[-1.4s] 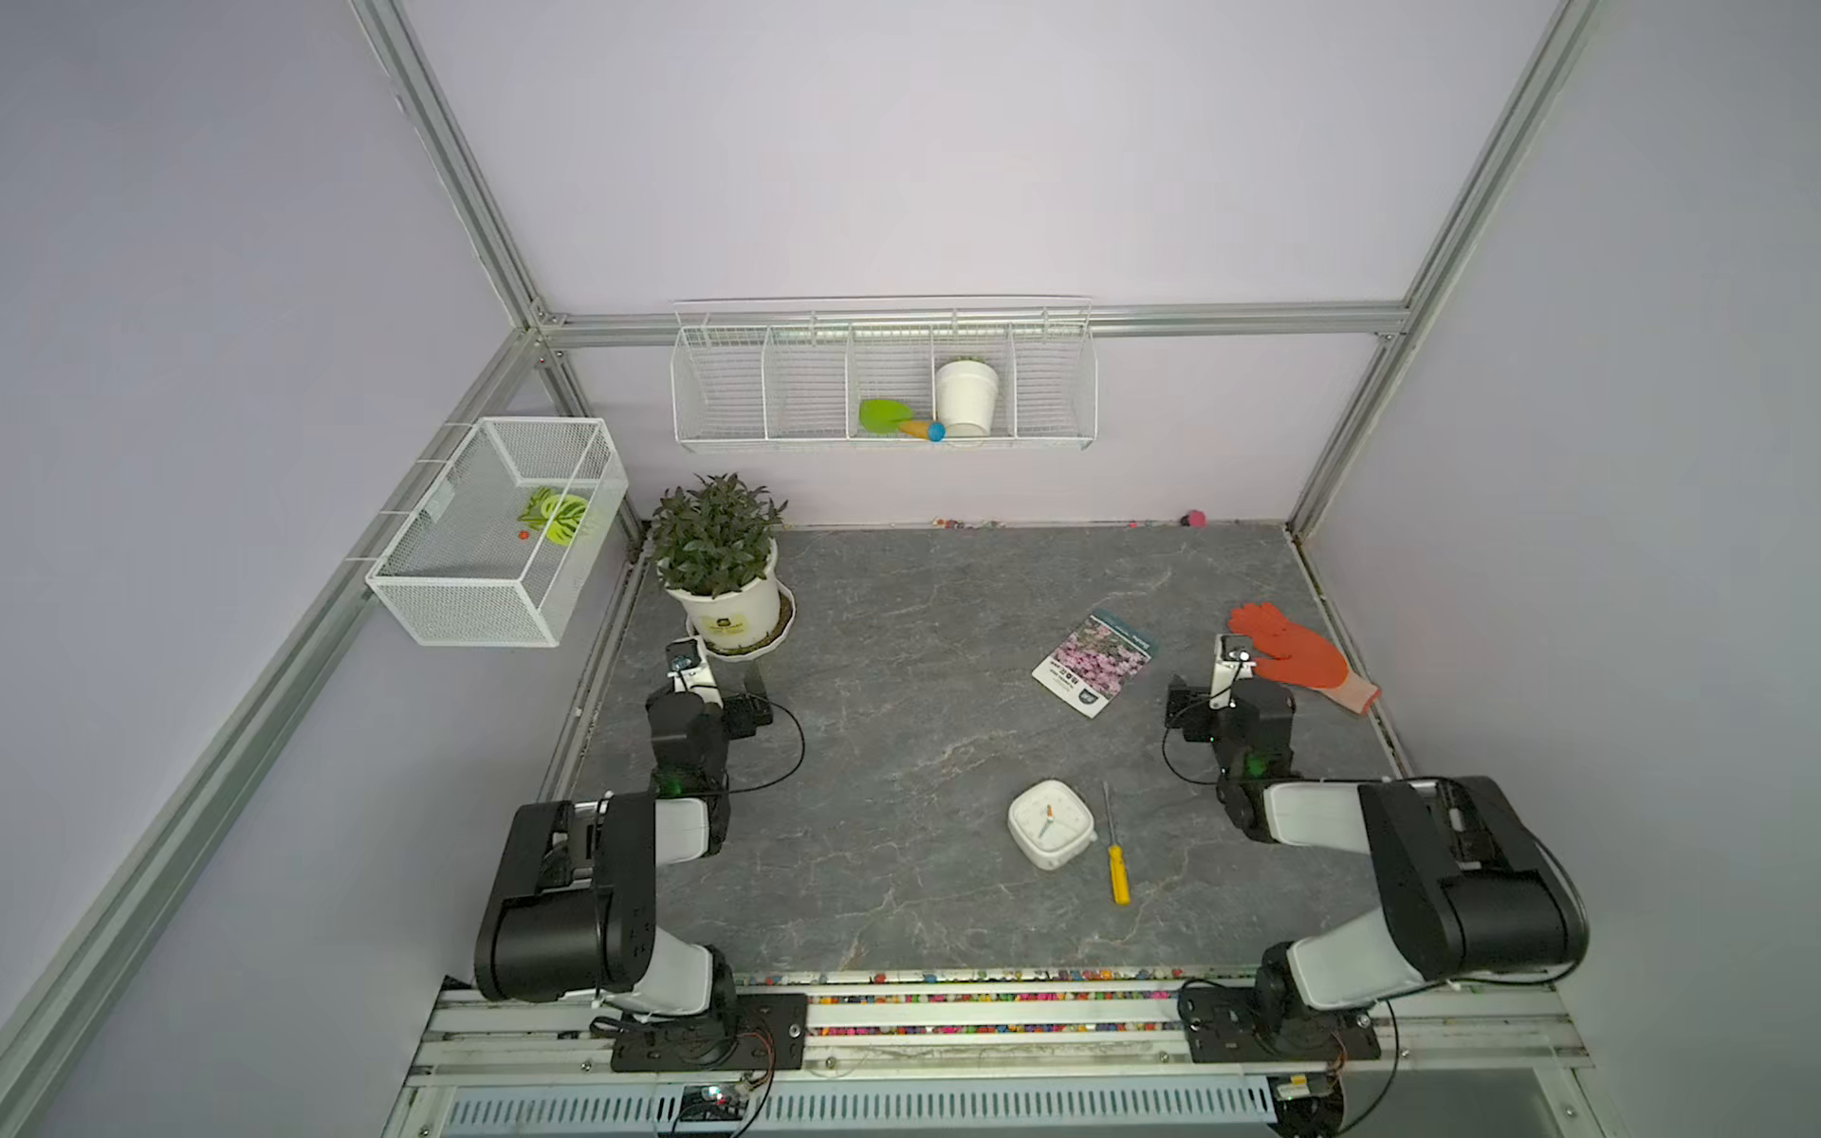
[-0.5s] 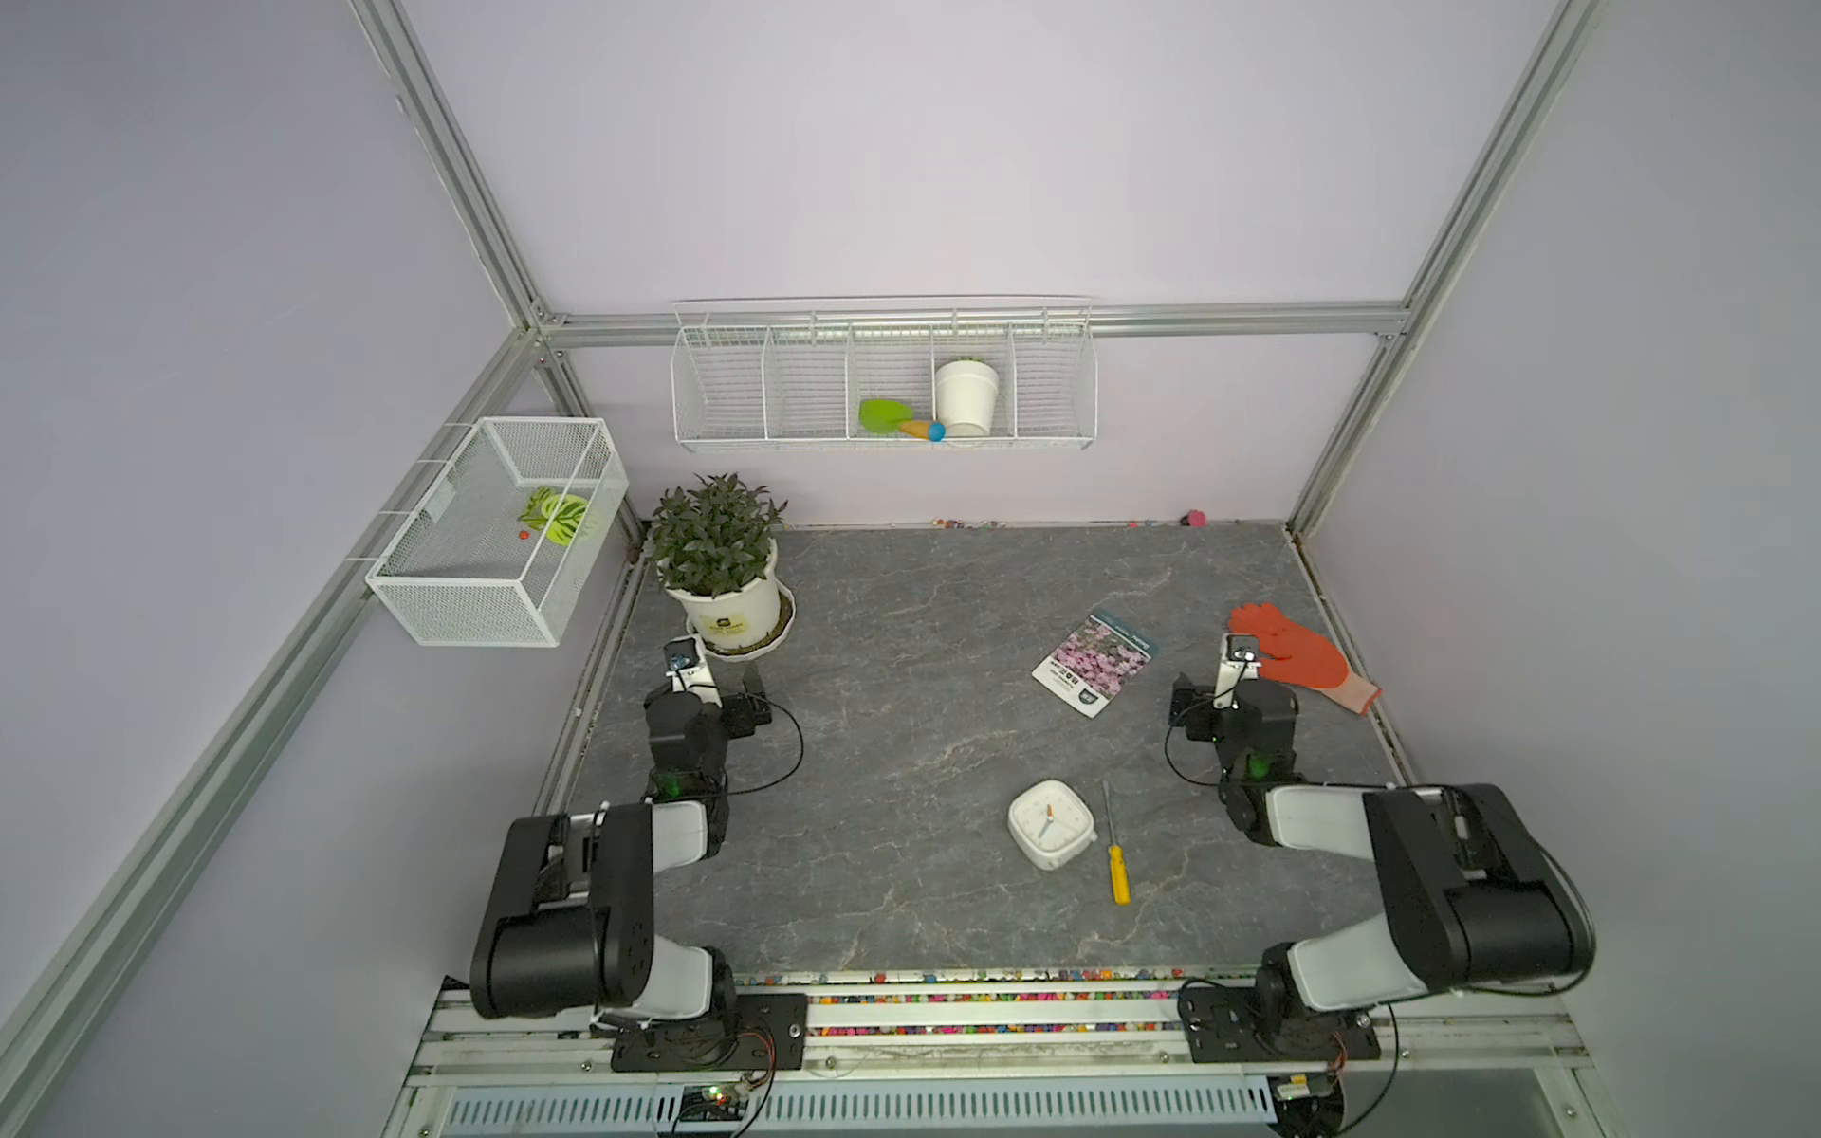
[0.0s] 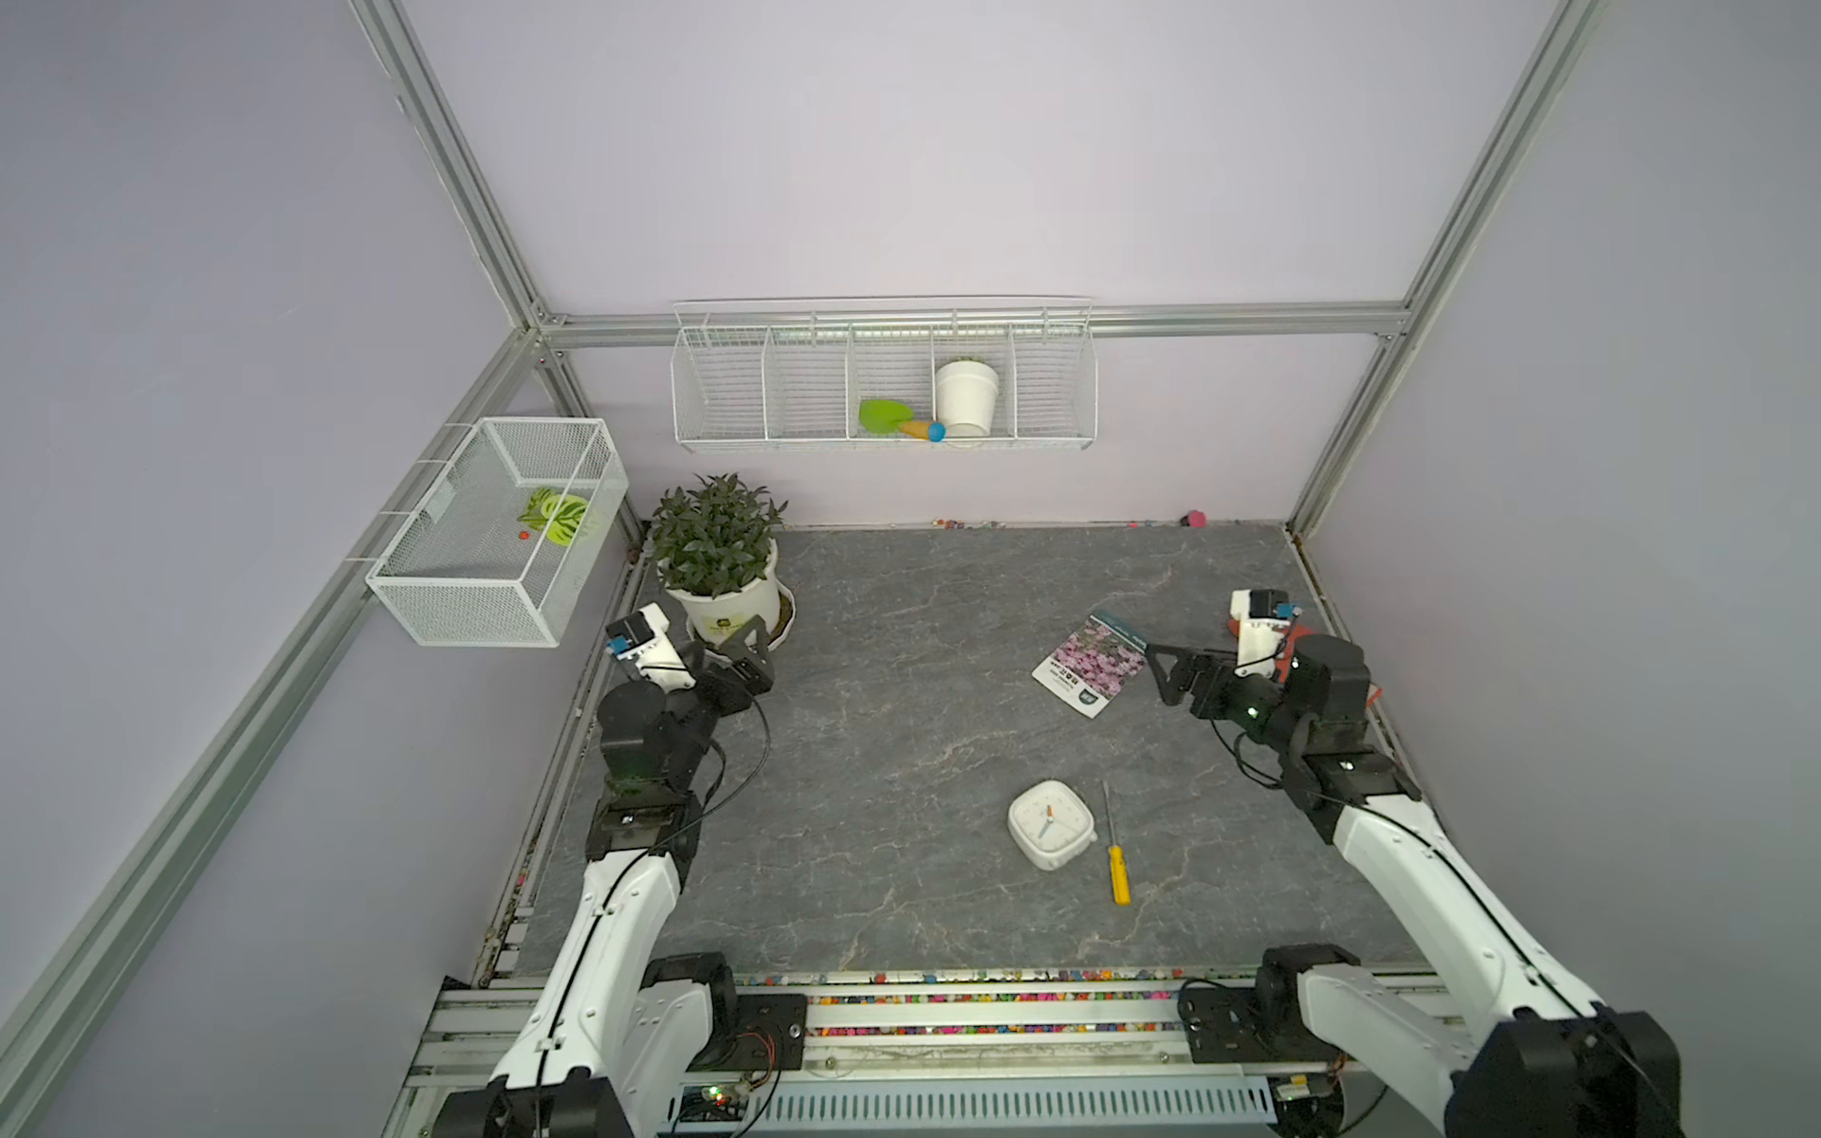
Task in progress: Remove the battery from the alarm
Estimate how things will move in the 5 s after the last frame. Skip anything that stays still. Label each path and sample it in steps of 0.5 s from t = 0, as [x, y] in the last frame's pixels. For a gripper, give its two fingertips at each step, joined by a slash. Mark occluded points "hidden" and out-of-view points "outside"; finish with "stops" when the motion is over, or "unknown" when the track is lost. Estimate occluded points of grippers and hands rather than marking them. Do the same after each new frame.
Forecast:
white square alarm clock: [1050, 825] [1050, 825] [1050, 825] [1050, 825] [1052, 825] [1054, 823] [1061, 813] [1051, 796] [1041, 773] [1036, 791] [1001, 779]
robot's left gripper: [700, 644]/[759, 621] [922, 773]/[961, 755] [976, 797]/[1006, 779] [1011, 827]/[1034, 813] [1014, 831]/[1031, 821] [1015, 832]/[1027, 825] [1007, 833]/[1023, 822] [934, 776]/[975, 753] [908, 773]/[948, 722] [926, 777]/[952, 709] [948, 792]/[970, 726]
robot's right gripper: [1148, 648]/[1202, 654] [1073, 766]/[1110, 789] [1055, 759]/[1096, 780] [1052, 798]/[1095, 819] [1042, 814]/[1086, 839] [1045, 814]/[1072, 834] [1053, 810]/[1073, 820] [1036, 798]/[1058, 787] [1032, 779]/[1051, 754] [1004, 800]/[1016, 766] [994, 791]/[1004, 757]

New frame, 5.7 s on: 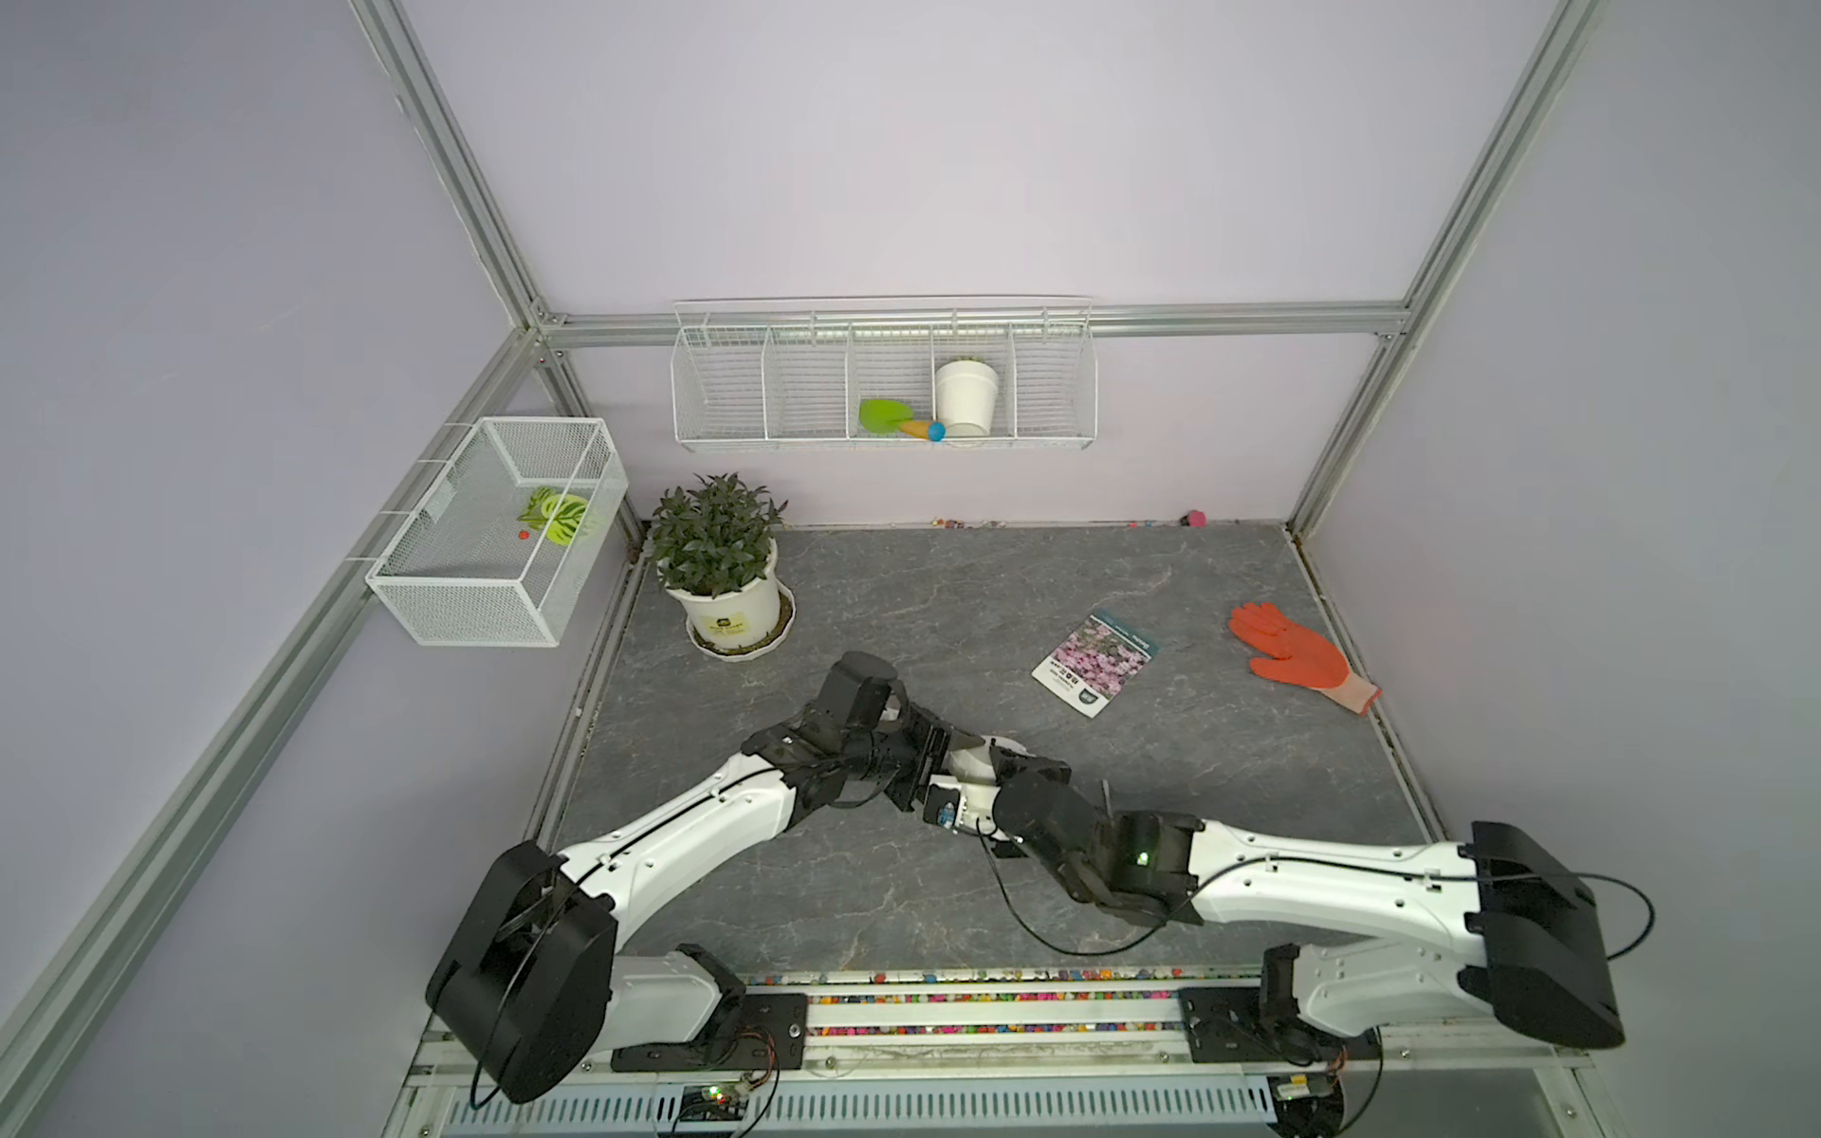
robot's right gripper: [986, 782]/[994, 750] [982, 801]/[1004, 735] [1040, 747]/[1089, 696] [1053, 738]/[1089, 724] [1045, 762]/[1080, 772] [1038, 776]/[1063, 795] [1026, 769]/[1045, 781] stops

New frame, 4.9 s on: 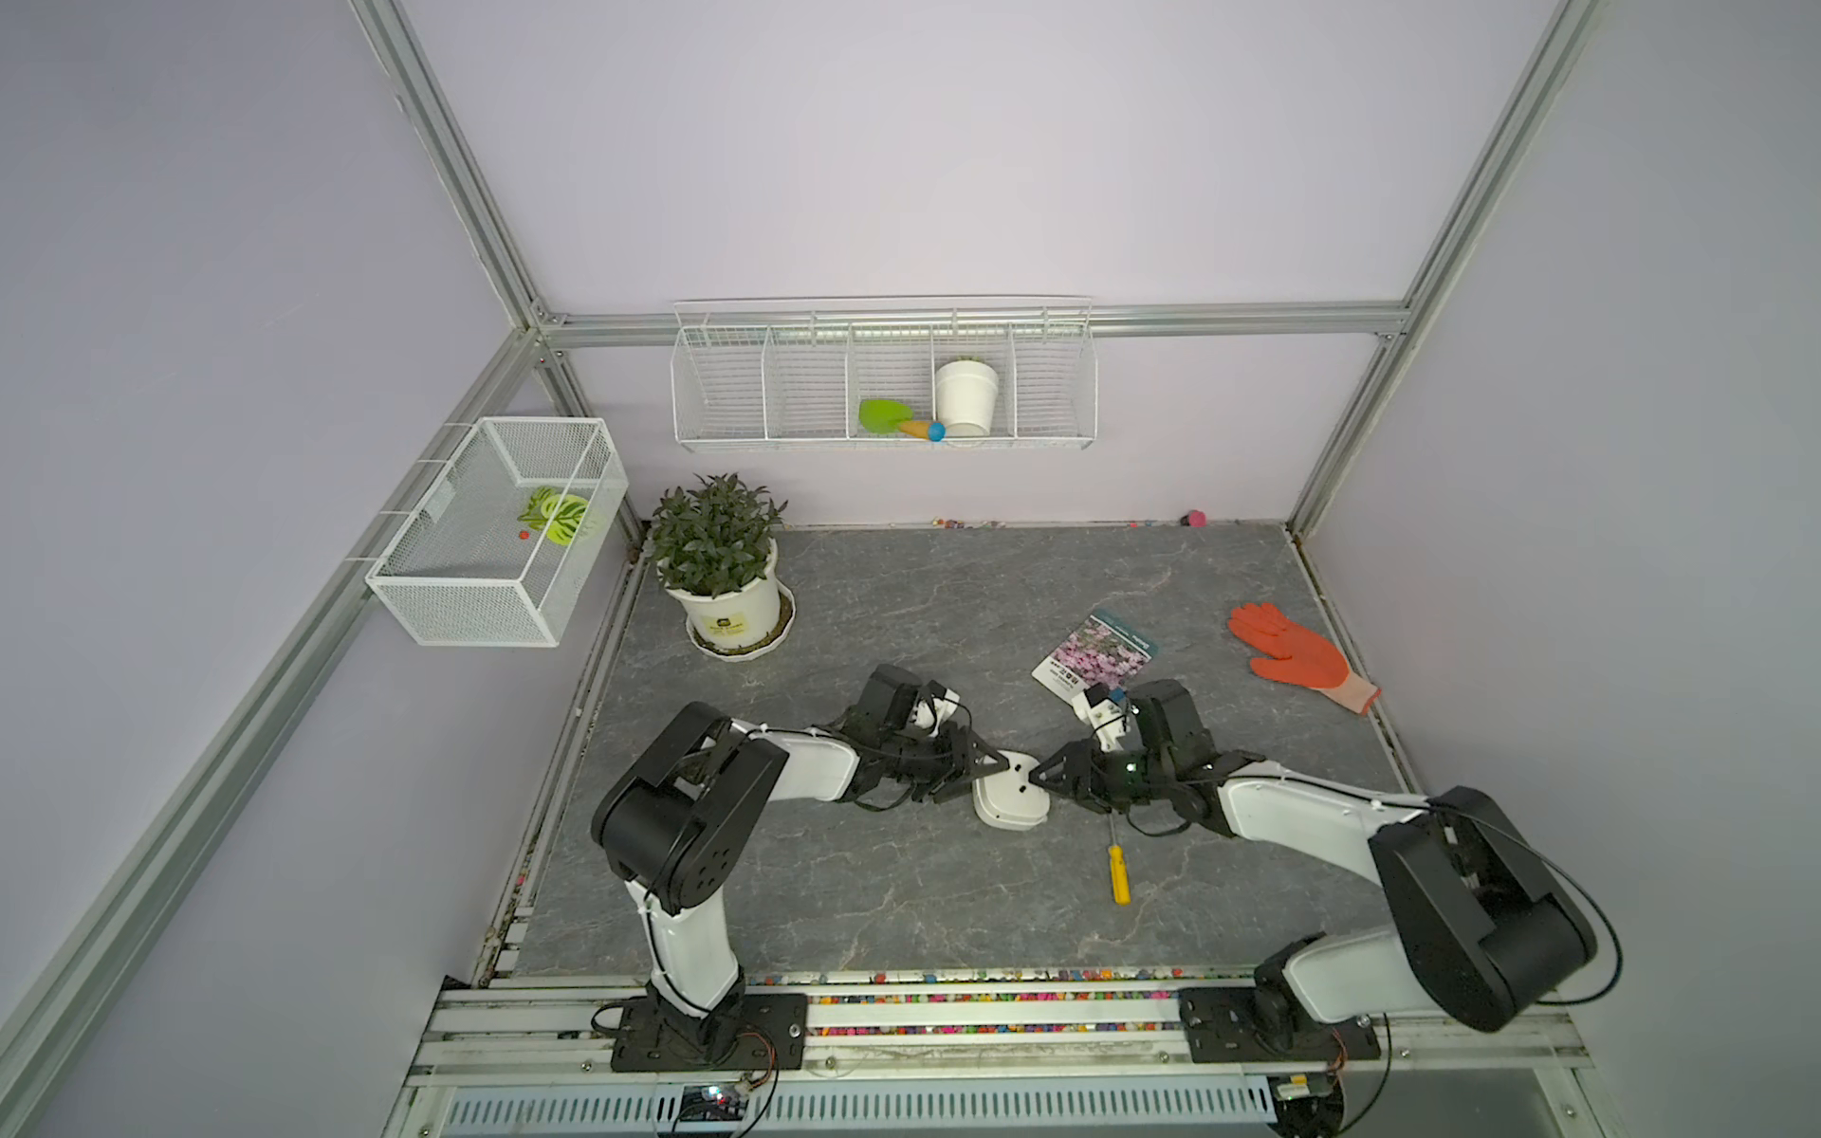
small white battery cover: [1030, 785] [1030, 785] [1027, 782] [1034, 785] [1070, 797] stops
robot's left gripper: [987, 784]/[1006, 769] [987, 783]/[1006, 769] [985, 776]/[1003, 762] [985, 777]/[1003, 762] [989, 781]/[1007, 767] [974, 787]/[1001, 768] [930, 799]/[965, 777] [975, 855]/[1003, 848] [980, 842]/[1007, 835] [944, 810]/[973, 802] [941, 806]/[969, 798]
robot's right gripper: [1029, 777]/[1044, 786] [1027, 775]/[1040, 784] [1027, 769]/[1036, 779] [1032, 757]/[1040, 768] [1075, 760]/[1086, 768] [1077, 780]/[1095, 789] [1058, 773]/[1082, 778] [1008, 751]/[1031, 751] [1001, 759]/[1021, 759] [1013, 795]/[1035, 792] [999, 742]/[1030, 736]

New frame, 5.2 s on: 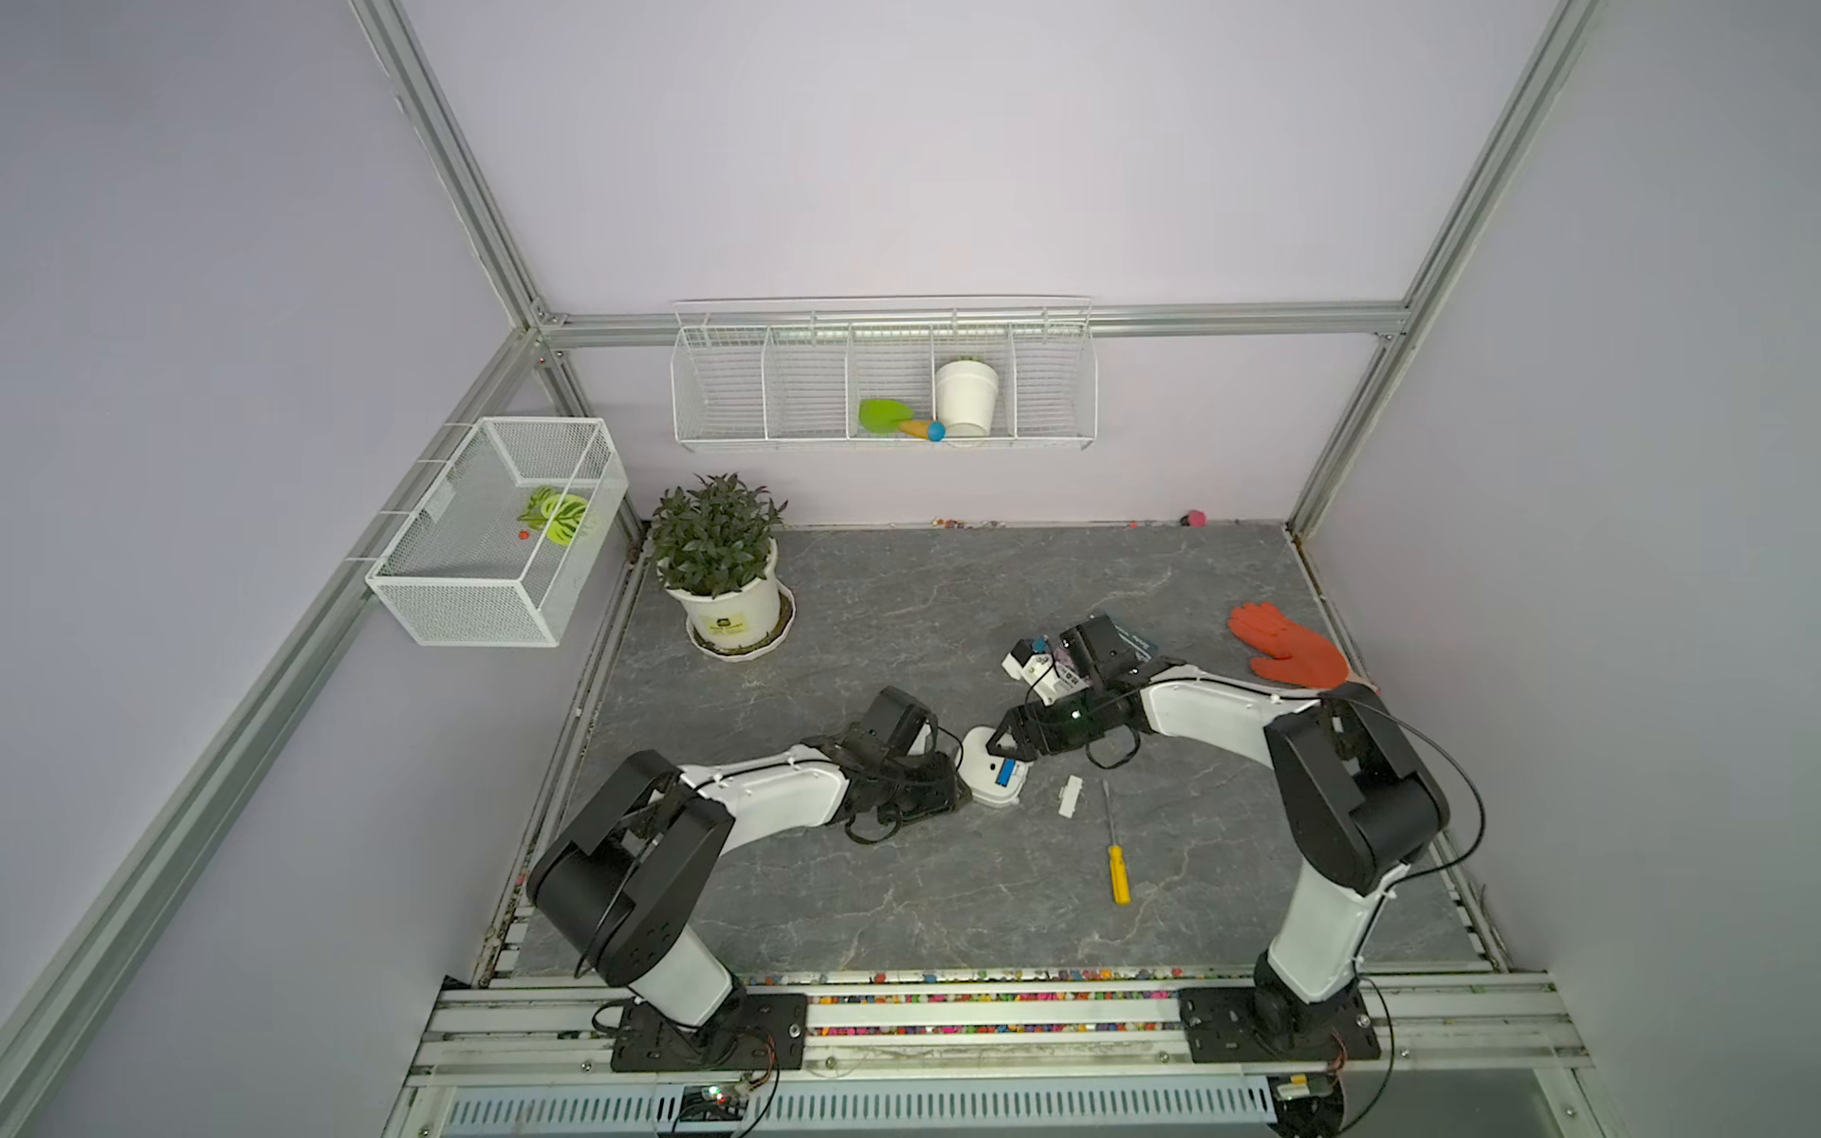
yellow-handled screwdriver: [1115, 853] [1115, 853] [1115, 853] [1115, 853] hidden [1075, 734] hidden hidden hidden hidden hidden
robot's left gripper: [941, 805]/[969, 797] [933, 797]/[960, 787] [904, 793]/[936, 782] [881, 675]/[935, 675] [890, 653]/[947, 664] [910, 650]/[961, 695] [918, 637]/[973, 680] [957, 681]/[997, 721] [980, 735]/[998, 758] [994, 760]/[998, 765] [990, 764]/[992, 766]
robot's right gripper: [989, 749]/[1020, 743] [985, 778]/[1014, 767] [1036, 776]/[1076, 764] [1118, 887]/[1167, 878] [1107, 882]/[1130, 878] [1105, 819]/[1119, 814] [1060, 769]/[1069, 756] [1051, 768]/[1056, 750] stops

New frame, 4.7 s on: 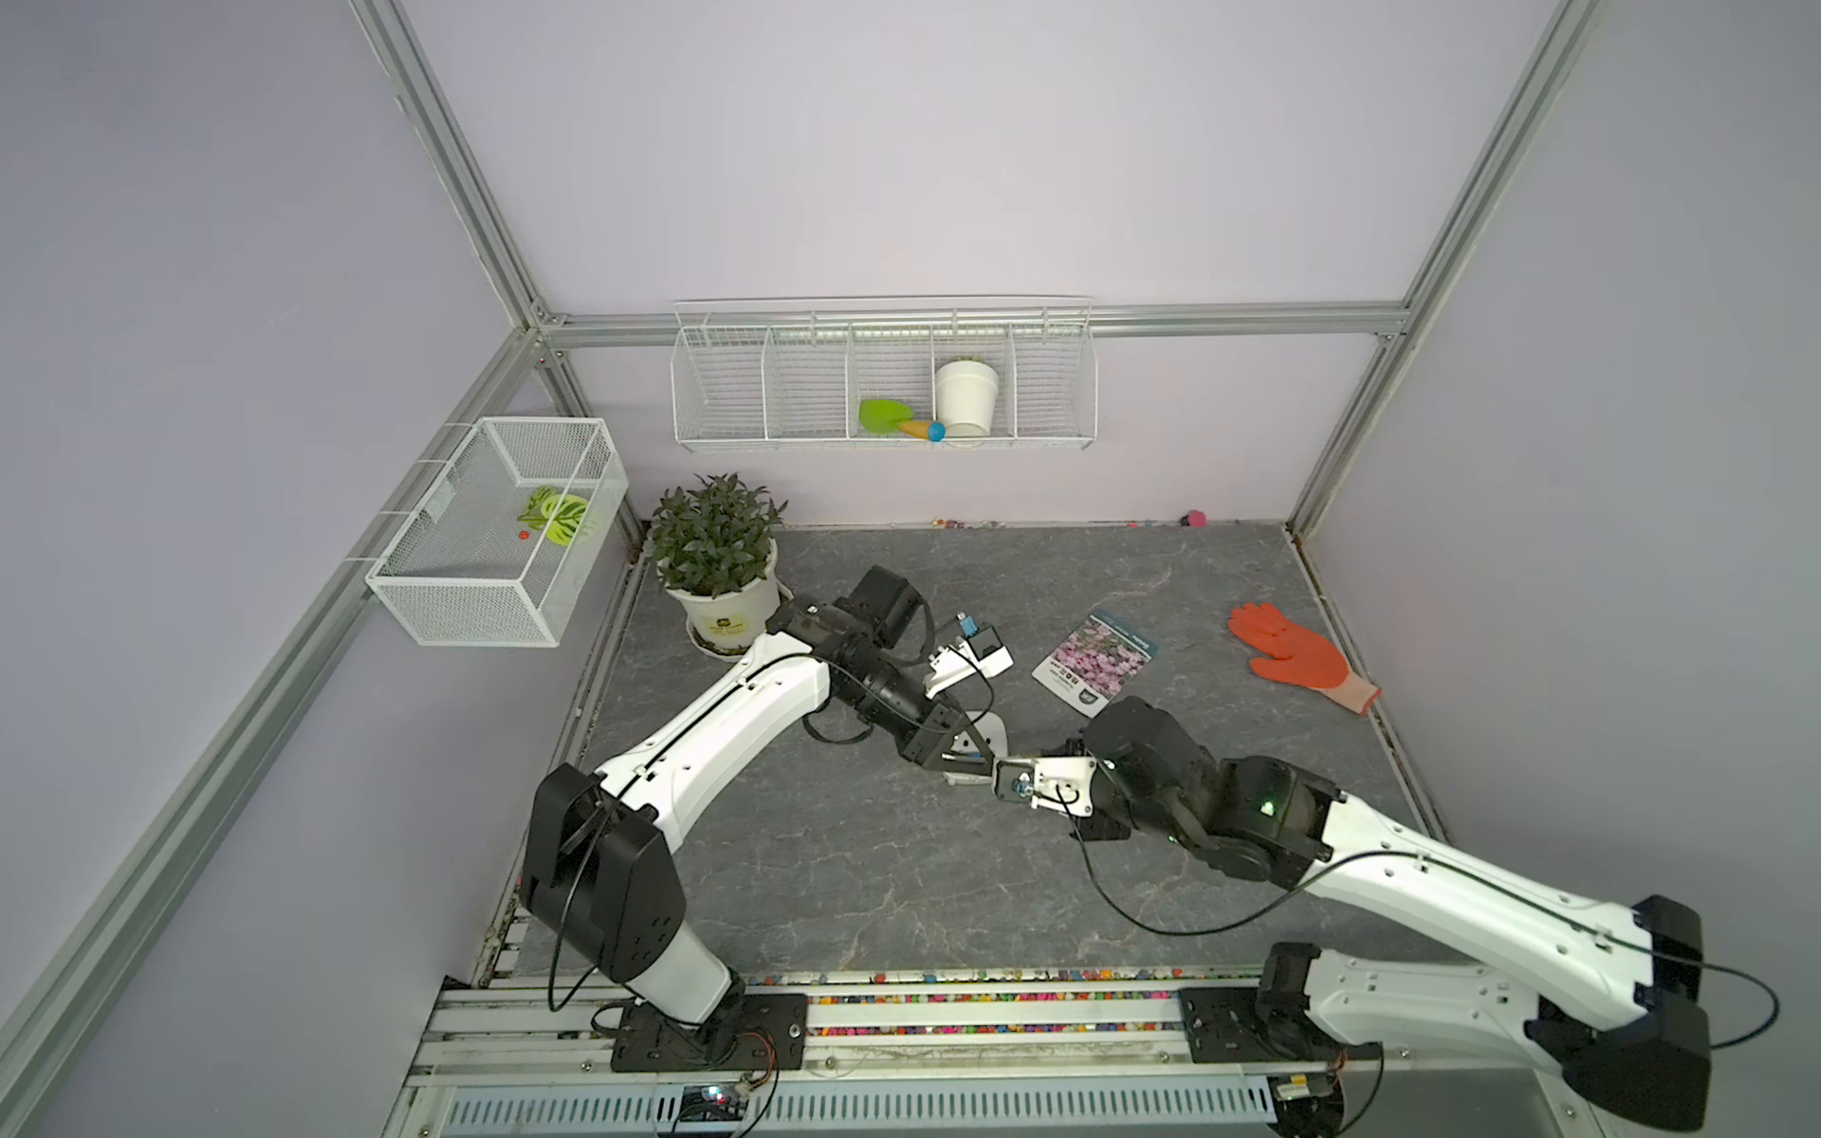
yellow-handled screwdriver: hidden hidden [1016, 669] [1037, 638] [1054, 633] [1059, 643] [1073, 661] [1080, 682] [1047, 691] [1026, 692] [1015, 699]
robot's left gripper: [992, 763]/[997, 770] [992, 763]/[994, 766] [981, 719]/[983, 723] [1008, 669]/[1009, 672] [1015, 665]/[1017, 669] [1020, 672]/[1021, 675] [921, 638]/[962, 667] [891, 722]/[938, 712] [918, 733]/[951, 725] [927, 749]/[957, 742] [931, 762]/[957, 756]
robot's right gripper: [1045, 770]/[1047, 752] [1045, 776]/[1051, 737] [1101, 675]/[1148, 631] [1068, 636]/[1057, 619] [1036, 631]/[1026, 613] [1023, 628]/[1021, 623] [1079, 630]/[1084, 624] [1042, 680]/[1052, 677] [1019, 693]/[1030, 691] [1005, 686]/[1016, 685] [998, 691]/[1009, 689]

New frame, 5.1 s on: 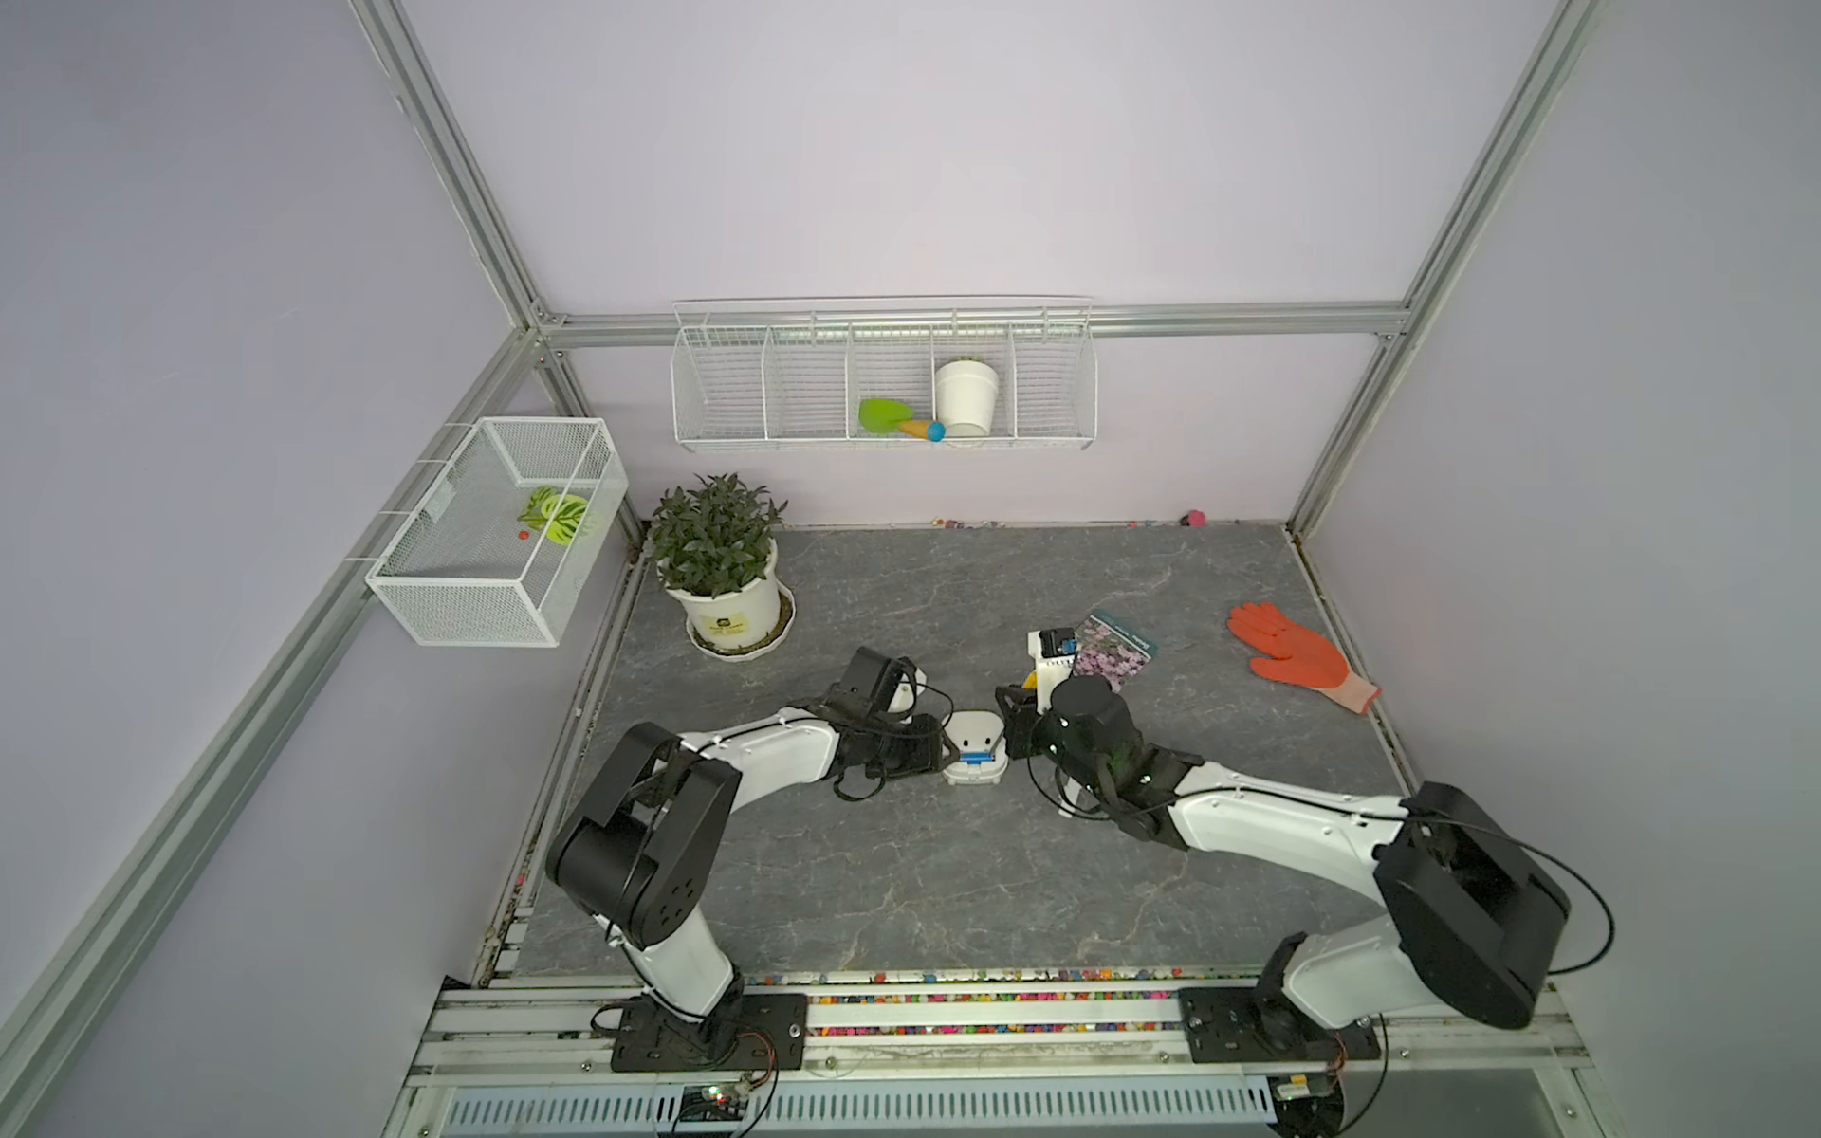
yellow-handled screwdriver: [1013, 700] [1010, 703] [1004, 706] [1025, 706] [1021, 712] [1019, 712] [1022, 713] [1088, 688] [1148, 694] [1157, 769] [1152, 771]
robot's right gripper: [997, 691]/[1008, 689] [996, 695]/[1008, 693] [993, 696]/[1005, 694] [1010, 691]/[1021, 691] [1015, 688]/[1023, 690] [1015, 686]/[1021, 689] [1004, 681]/[1009, 684] [1063, 667]/[1071, 668] [1138, 697]/[1150, 697] [1141, 764]/[1153, 763] [1136, 766]/[1153, 764]

